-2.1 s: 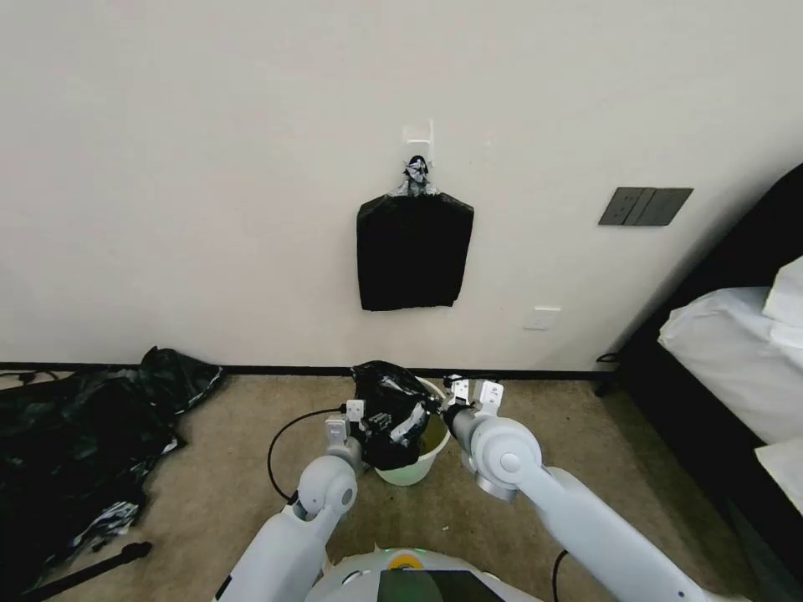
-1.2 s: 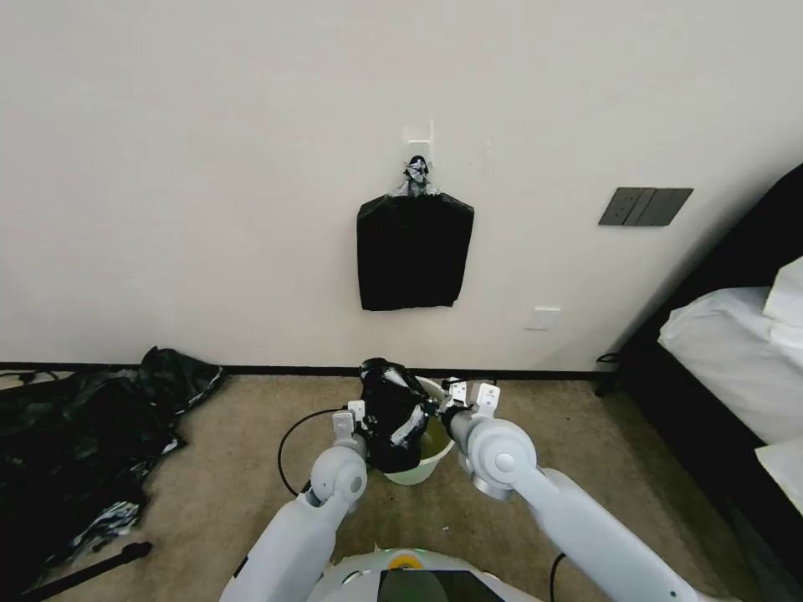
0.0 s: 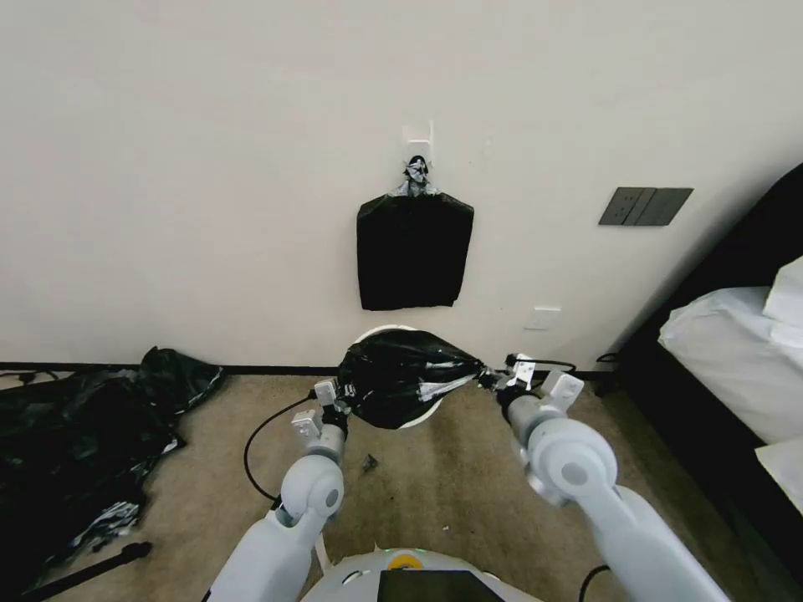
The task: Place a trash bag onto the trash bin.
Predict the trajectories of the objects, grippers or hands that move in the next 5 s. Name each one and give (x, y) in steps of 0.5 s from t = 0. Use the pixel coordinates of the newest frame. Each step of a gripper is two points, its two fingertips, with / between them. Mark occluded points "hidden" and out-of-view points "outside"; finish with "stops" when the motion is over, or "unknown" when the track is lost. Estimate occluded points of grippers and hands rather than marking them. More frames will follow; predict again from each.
pale green trash bin: (395, 378) (394, 379) (392, 380) (391, 382) (395, 386) (400, 392) (405, 397) stops
robot's right gripper: (482, 362)/(482, 362) (476, 363)/(467, 360) (486, 341)/(448, 347) (431, 341)/(395, 371) (432, 332)/(400, 362) (451, 293)/(411, 318) (458, 308)/(423, 318) (462, 330)/(432, 325) (464, 324)/(438, 318) (455, 314)/(424, 333) (435, 323)/(414, 351)

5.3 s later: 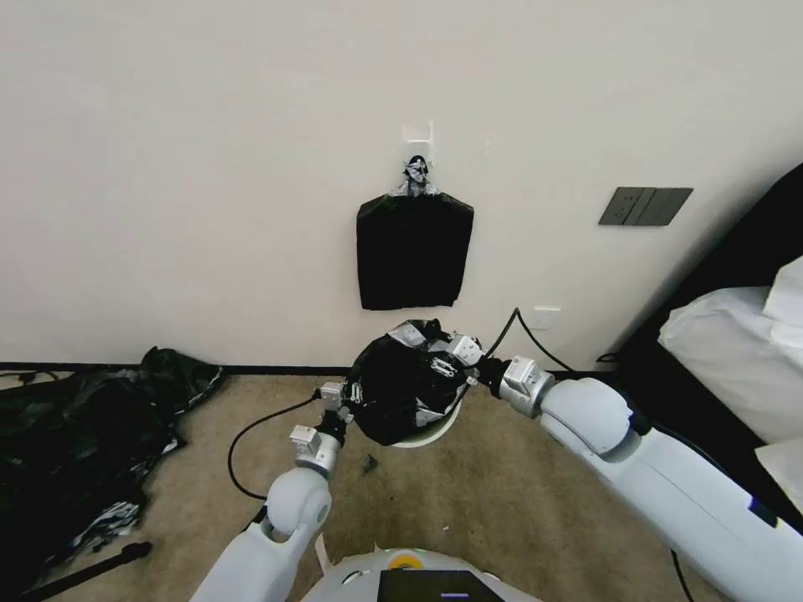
black trash bag: (405, 381) (413, 384) (417, 386) (412, 383) (401, 376) (398, 373) (403, 370) (403, 369) (394, 369) stops
pale green trash bin: (406, 391) (412, 401) (416, 403) (413, 395) (403, 384) (400, 380) (401, 378) (400, 375) (394, 370) stops
robot's left gripper: (360, 365)/(361, 365) (364, 368)/(365, 368) (371, 370)/(372, 371) (363, 365)/(364, 365) (357, 364)/(358, 364) (355, 355)/(356, 355) (356, 350)/(357, 350) (356, 348)/(357, 348) (347, 352)/(348, 352) stops
robot's right gripper: (429, 333)/(418, 349) (429, 325)/(429, 325) (450, 321)/(450, 322) (462, 330)/(460, 331) (493, 280)/(471, 292) (425, 358)/(395, 386) (414, 382)/(395, 396) (406, 391)/(404, 393) (408, 416)/(408, 417) (421, 419)/(421, 419) (421, 415)/(419, 416)

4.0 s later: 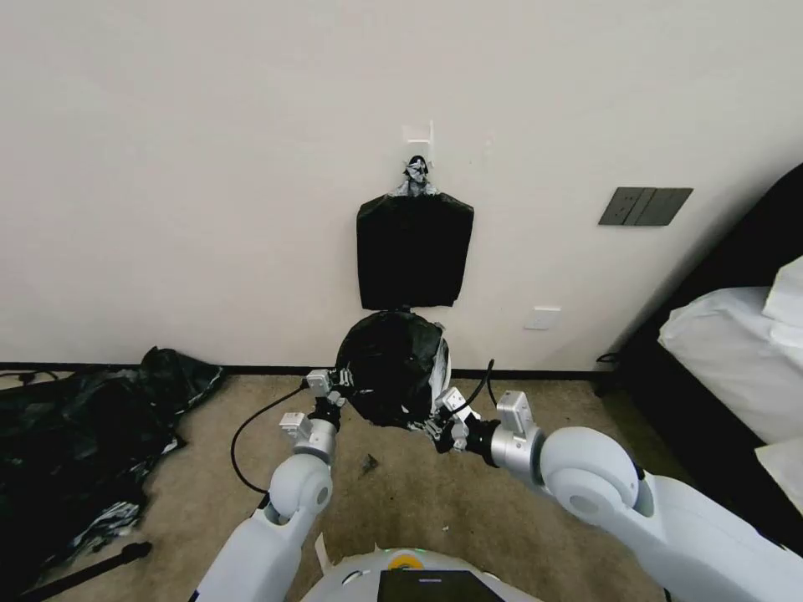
robot's right gripper: (408, 416)/(408, 417) (421, 419)/(421, 419) (421, 415)/(419, 416) (410, 386)/(390, 406) (401, 395)/(370, 406) (403, 398)/(373, 403) (401, 398)/(371, 408) (397, 395)/(364, 411) (392, 389)/(359, 410) (391, 397)/(362, 415) (382, 408)/(354, 431)

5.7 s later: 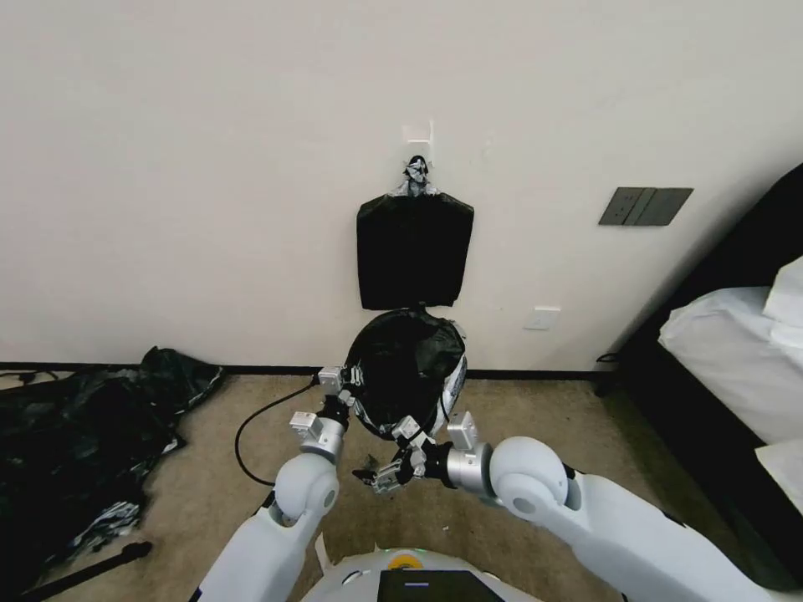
black trash bag: (405, 373) (394, 364) (388, 360) (388, 358) (390, 355) (392, 351) (395, 352) (399, 355) (402, 359) stops
pale green trash bin: (404, 370) (393, 362) (388, 358) (388, 357) (391, 355) (396, 352) (401, 353) (404, 356) (407, 359) stops
robot's left gripper: (359, 348)/(360, 348) (349, 353)/(349, 352) (344, 353)/(344, 353) (345, 353)/(346, 353) (346, 350)/(347, 350) (353, 362)/(354, 362) (354, 365)/(354, 364) (349, 366)/(350, 365) (359, 360)/(360, 360) stops
robot's right gripper: (383, 436)/(354, 471) (408, 419)/(379, 450) (430, 426)/(392, 440) (439, 416)/(403, 404) (444, 421)/(408, 408) (468, 404)/(432, 393) (476, 408)/(440, 399) (483, 365)/(450, 360) (469, 334)/(458, 328) (460, 337)/(452, 332) (453, 334)/(451, 332)

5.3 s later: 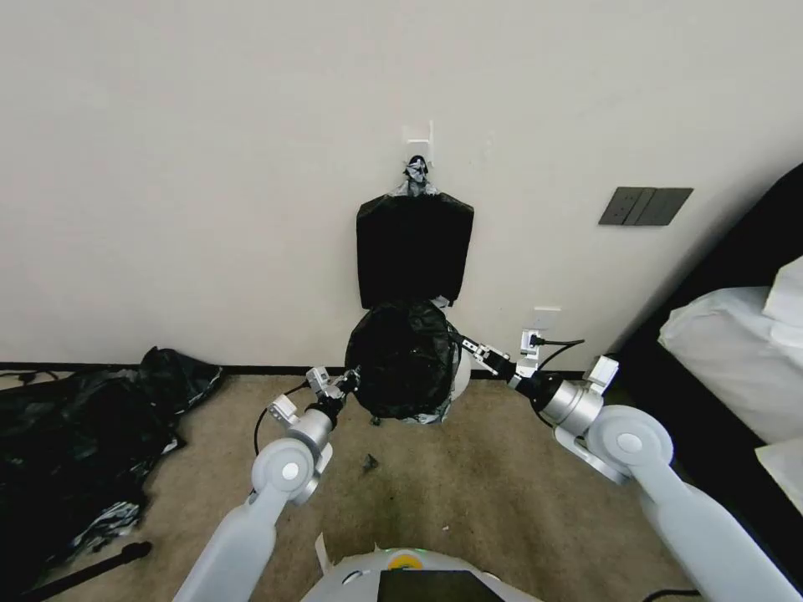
black trash bag: (404, 360) (409, 361) (414, 361) (409, 365) (403, 380) (412, 388) (420, 384) (428, 381) (432, 379) (431, 380) (430, 401)
pale green trash bin: (409, 360) (412, 361) (414, 361) (409, 365) (403, 380) (412, 388) (418, 386) (425, 384) (428, 383) (427, 384) (428, 404)
robot's left gripper: (363, 360)/(363, 359) (364, 361)/(365, 360) (367, 358)/(367, 358) (362, 362)/(362, 361) (359, 368)/(359, 368) (367, 372)/(367, 372) (372, 365)/(372, 365) (376, 361)/(376, 361) (380, 361)/(381, 361) (378, 363)/(379, 363) (371, 386)/(371, 386)
robot's right gripper: (453, 333)/(453, 333) (458, 329)/(458, 329) (475, 338)/(475, 338) (478, 338)/(472, 335) (479, 323)/(450, 322) (414, 380)/(399, 380) (405, 377)/(404, 377) (406, 373)/(406, 373) (411, 374)/(411, 374) (411, 377)/(411, 377) (420, 350)/(420, 350)

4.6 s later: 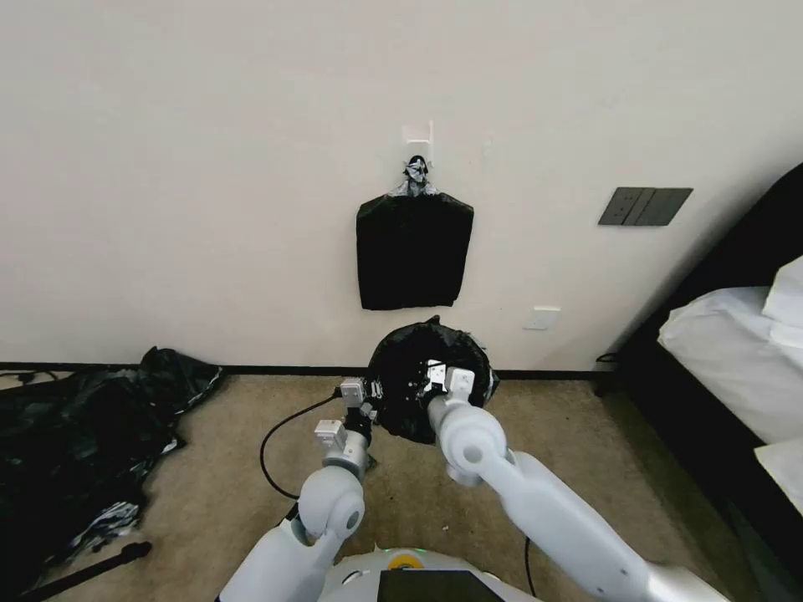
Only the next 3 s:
black trash bag: (430, 380) (430, 406) (431, 427) stops
pale green trash bin: (427, 384) (428, 409) (429, 429) stops
robot's left gripper: (377, 365)/(378, 365) (371, 395)/(372, 395) (387, 418)/(387, 418) (384, 421)/(389, 419) (374, 410)/(399, 405) (322, 382)/(360, 379) (234, 392)/(285, 396)
robot's right gripper: (410, 378)/(410, 378) (433, 334)/(430, 335) (480, 319)/(453, 322) (498, 315)/(452, 319) (496, 321)/(451, 324) (523, 347)/(479, 350) (573, 399)/(525, 397)

